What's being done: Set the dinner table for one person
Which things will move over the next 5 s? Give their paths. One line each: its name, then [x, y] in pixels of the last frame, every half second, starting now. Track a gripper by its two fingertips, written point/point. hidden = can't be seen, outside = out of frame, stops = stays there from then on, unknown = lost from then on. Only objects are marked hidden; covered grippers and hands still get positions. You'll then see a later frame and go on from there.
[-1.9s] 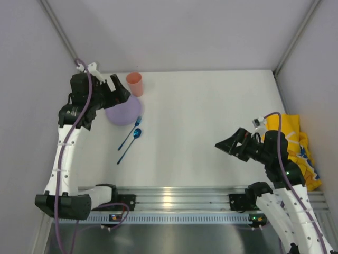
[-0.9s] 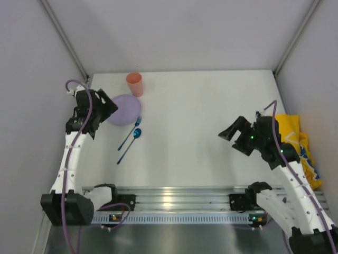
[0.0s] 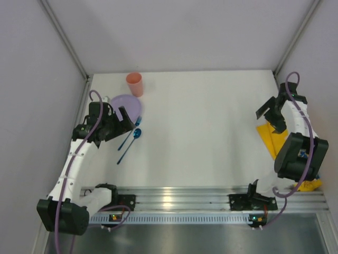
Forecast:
yellow Pikachu placemat: [292, 149] [292, 149] [291, 151] [289, 151] [246, 136] [227, 130] [225, 130] stops
robot's left gripper: [119, 134]/[135, 126] [119, 134]/[134, 127] [118, 134]/[134, 127] [118, 134]/[134, 127] [124, 133]/[139, 126] [137, 131]/[152, 126] [169, 124]/[184, 123] [180, 118]/[192, 116] [183, 118]/[191, 117] [190, 118]/[190, 118] [188, 120]/[188, 120]
robot's right gripper: [259, 119]/[273, 131] [256, 126]/[267, 135] [258, 128]/[267, 135] [264, 131]/[264, 131] [211, 128]/[211, 128] [181, 104]/[187, 119] [211, 84]/[214, 99] [223, 109]/[229, 123] [232, 119]/[242, 133] [252, 129]/[267, 143] [253, 142]/[265, 151]

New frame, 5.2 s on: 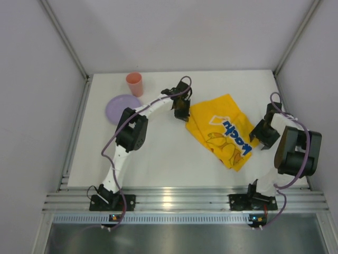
yellow Pikachu placemat: [222, 130] [221, 129] [218, 128] [214, 133] [214, 133] [214, 133] [214, 133] [214, 133] [210, 136] stops
robot's left gripper: [188, 121]/[188, 121] [186, 123]/[186, 123] [168, 120]/[168, 120] [151, 110]/[167, 111] [167, 119]/[183, 123] [178, 153]/[193, 158] [189, 157]/[195, 158] [190, 158]/[190, 158] [164, 159]/[164, 159] [148, 158]/[148, 158] [152, 155]/[165, 157]
robot's right gripper: [253, 142]/[262, 149] [254, 139]/[254, 140] [264, 145]/[264, 145] [261, 153]/[264, 156] [253, 143]/[265, 154] [248, 137]/[259, 148] [244, 142]/[255, 153] [242, 143]/[253, 155] [239, 143]/[249, 154] [235, 136]/[246, 147] [232, 131]/[243, 141]

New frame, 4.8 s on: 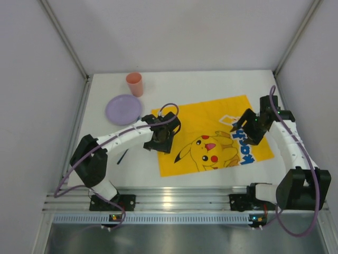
yellow Pikachu placemat: [209, 136] [209, 136] [208, 137] [205, 137] [201, 138] stops
purple plate: [124, 110] [124, 110] [124, 110] [124, 110] [124, 110] [124, 110] [124, 110] [127, 107] [132, 105] [137, 100] [160, 107]
robot's left gripper: [151, 150]/[165, 153] [158, 159]/[168, 161] [165, 163]/[165, 163] [153, 162]/[153, 162] [147, 155]/[156, 156] [132, 128]/[151, 125] [111, 122]/[126, 113] [114, 121]/[123, 115] [118, 114]/[118, 114] [113, 109]/[113, 109] [152, 113]/[152, 113]
robot's right gripper: [231, 131]/[243, 142] [232, 131]/[244, 141] [233, 132]/[245, 142] [233, 134]/[245, 144] [233, 135]/[245, 145] [233, 136]/[245, 145] [230, 133]/[244, 141] [228, 132]/[242, 139] [228, 132]/[242, 139] [227, 133]/[241, 140] [231, 138]/[245, 145]

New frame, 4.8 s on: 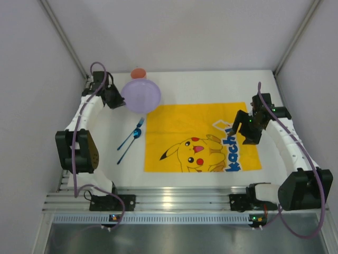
purple plate: [141, 96] [188, 124] [201, 133] [198, 134] [195, 134] stops
blue metallic spoon: [130, 144] [130, 144] [130, 144] [130, 144] [130, 144] [130, 144] [130, 144] [132, 143] [132, 141] [156, 115] [182, 106]
blue metallic fork: [132, 133] [132, 133] hidden hidden hidden [132, 133] [132, 133] [128, 131] [119, 130] [119, 130] hidden
robot's left gripper: [125, 104]/[125, 104] [180, 129]/[180, 129] [183, 134]/[183, 134] [180, 135]/[180, 135] [160, 135]/[176, 135] [126, 133]/[142, 129] [125, 145]/[135, 142] [132, 141]/[132, 141] [131, 139]/[131, 139] [153, 106]/[153, 106] [185, 102]/[185, 102]
robot's right gripper: [229, 136]/[243, 143] [232, 143]/[246, 150] [233, 146]/[247, 153] [232, 143]/[246, 150] [231, 143]/[246, 150] [231, 142]/[245, 149] [230, 143]/[245, 150] [230, 144]/[245, 150] [230, 143]/[244, 150] [202, 121]/[213, 126] [190, 119]/[198, 123]

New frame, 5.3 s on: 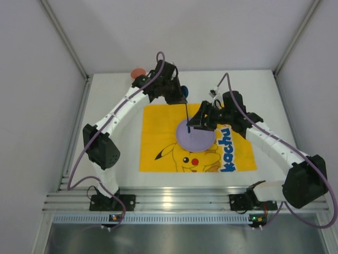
blue metallic spoon: [186, 106] [187, 107] [220, 109] [222, 131] [227, 140] [232, 139] [224, 138] [221, 138] stops
robot's left gripper: [186, 102]/[186, 102] [186, 103]/[188, 102] [173, 117]/[190, 113] [165, 120]/[181, 115] [162, 119]/[178, 114] [159, 122]/[175, 116] [160, 122]/[175, 117] [146, 118]/[160, 112] [116, 123]/[131, 118] [113, 126]/[128, 123] [122, 124]/[125, 123]
robot's right gripper: [187, 124]/[193, 127] [186, 128]/[186, 128] [215, 128]/[215, 128] [221, 149]/[222, 149] [225, 158]/[226, 158] [229, 153]/[230, 153] [218, 151]/[230, 154] [225, 148]/[240, 151] [225, 149]/[241, 152] [224, 152]/[240, 155] [224, 152]/[240, 156]

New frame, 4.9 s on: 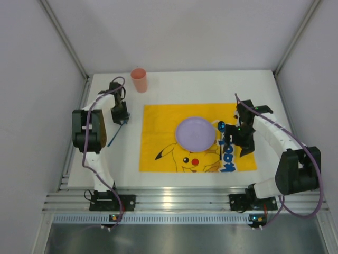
pink cup: [139, 80] [139, 80] [139, 80] [139, 80] [139, 80] hidden [140, 80] [140, 80] [140, 81] [146, 84] [178, 91]
blue metallic fork: [119, 130] [123, 127] [122, 126] [150, 134] [160, 138] stops
robot's left gripper: [121, 125]/[126, 123] [122, 124]/[122, 124] [119, 123]/[119, 123] [154, 125]/[154, 125] [154, 130]/[166, 129] [134, 90]/[147, 85] [126, 87]/[136, 81] [130, 80]/[139, 74] [131, 83]/[136, 79] [136, 86]/[137, 85] [174, 96]/[176, 96]
robot's right gripper: [224, 152]/[240, 156] [224, 153]/[239, 156] [223, 152]/[239, 156] [223, 151]/[238, 154] [224, 153]/[240, 157] [224, 153]/[240, 157] [224, 154]/[240, 158] [223, 152]/[239, 157] [223, 150]/[238, 155] [215, 125]/[231, 129] [185, 99]/[200, 101]

